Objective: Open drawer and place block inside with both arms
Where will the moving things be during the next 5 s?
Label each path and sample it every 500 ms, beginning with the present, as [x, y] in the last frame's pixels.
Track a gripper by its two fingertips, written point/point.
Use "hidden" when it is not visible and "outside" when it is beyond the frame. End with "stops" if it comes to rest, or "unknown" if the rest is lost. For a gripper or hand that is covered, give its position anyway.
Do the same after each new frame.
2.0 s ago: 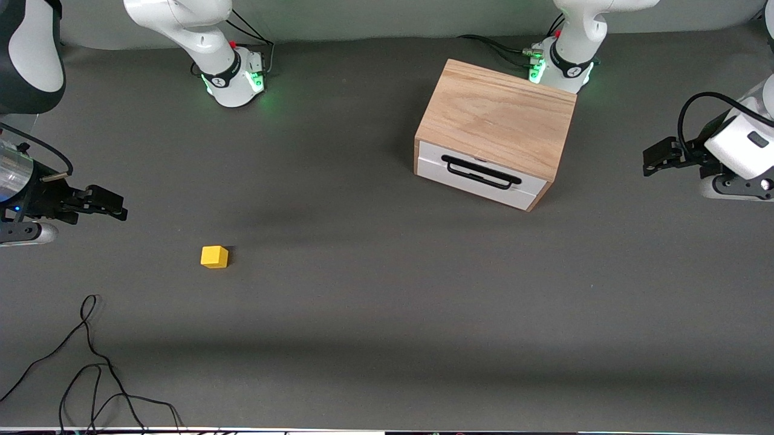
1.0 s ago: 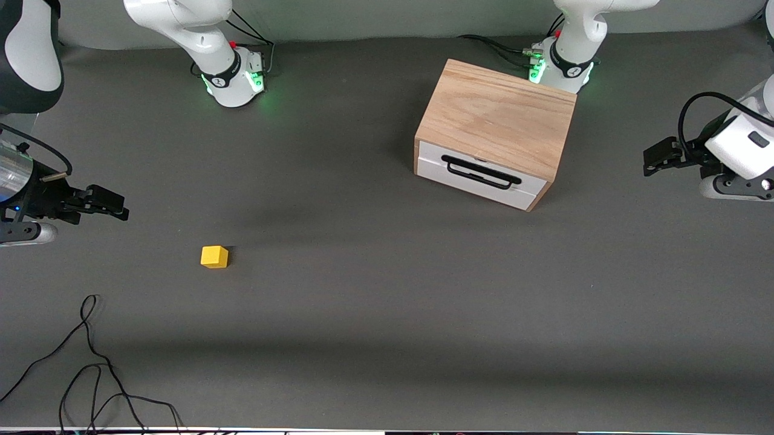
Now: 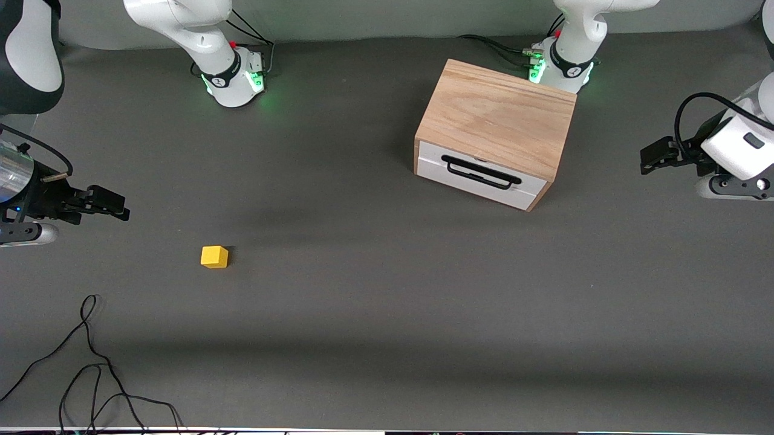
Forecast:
robot's left gripper: [644, 169]/[696, 171] [581, 167]/[627, 151] [502, 158]/[536, 128] [474, 174]/[490, 136] [466, 197]/[479, 160] [469, 203]/[480, 168] [470, 203]/[483, 169] [470, 204]/[485, 172] [469, 207]/[483, 176] [467, 209]/[482, 178] [462, 215]/[477, 185]

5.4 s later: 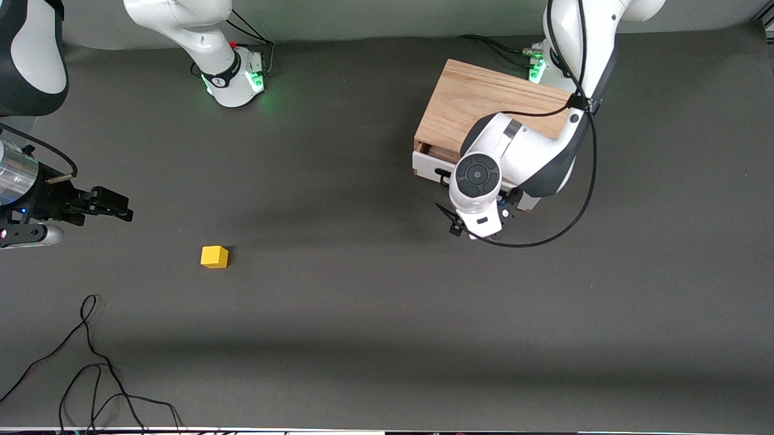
white-fronted wooden drawer: [485, 161] [477, 177] [474, 184] [471, 191] stops
robot's left gripper: [459, 224]/[474, 193] [450, 248]/[464, 217] [446, 254]/[461, 223] [443, 262]/[457, 231] [439, 283]/[452, 252] [501, 274]/[525, 242] [589, 210]/[633, 194] [621, 172]/[669, 167] [634, 163]/[683, 163] [643, 171]/[693, 171] [646, 180]/[697, 180]
robot's right gripper: [85, 221]/[129, 217] [85, 221]/[129, 217] [85, 221]/[129, 217] [85, 221]/[129, 217] [86, 224]/[131, 220] [125, 239]/[166, 234] [179, 263]/[212, 260] [193, 261]/[224, 259] [200, 260]/[225, 258] stops

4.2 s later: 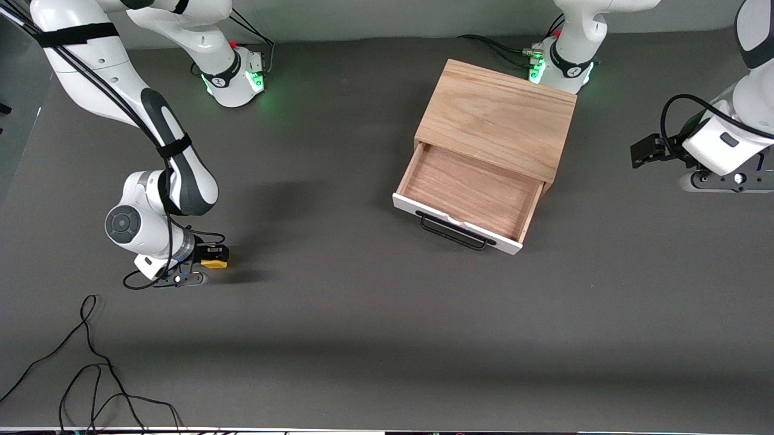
yellow block: [214, 256] [209, 254] [203, 252] [198, 250] [243, 221] [293, 189] [352, 190] [412, 192] [443, 188] [452, 184] [455, 182]
robot's left gripper: [636, 163]/[685, 163] [645, 174]/[695, 174] [644, 181]/[695, 181] [641, 180]/[692, 181] [645, 179]/[696, 180] [646, 176]/[697, 178] [645, 176]/[696, 179] stops
robot's right gripper: [203, 260]/[224, 258] [206, 261]/[223, 260] [207, 264]/[226, 262] [186, 255]/[207, 252] [187, 235]/[210, 232] [278, 189]/[303, 191] [378, 187]/[401, 191] [411, 192]/[432, 197] [434, 184]/[455, 188] [444, 179]/[465, 183] [445, 182]/[464, 186]

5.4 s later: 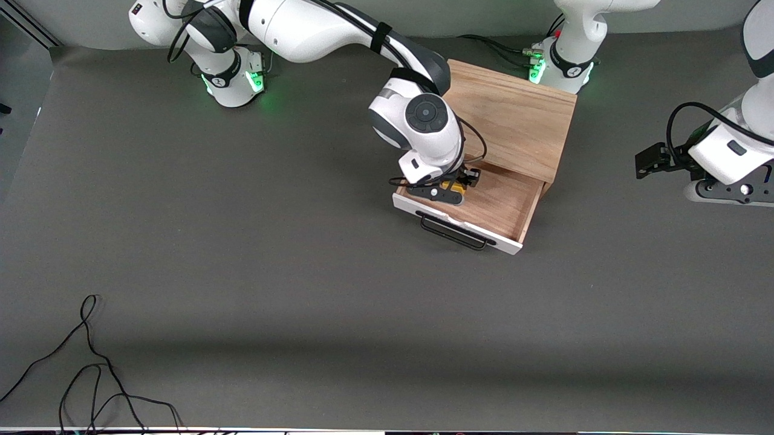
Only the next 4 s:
robot's right gripper: [444, 182]/[464, 186] [442, 179]/[475, 185] [436, 185]/[472, 193] [360, 192]/[400, 201] [205, 193]/[244, 199] [123, 187]/[162, 194] [88, 197]/[130, 199] [91, 200]/[134, 200] [94, 197]/[138, 197]

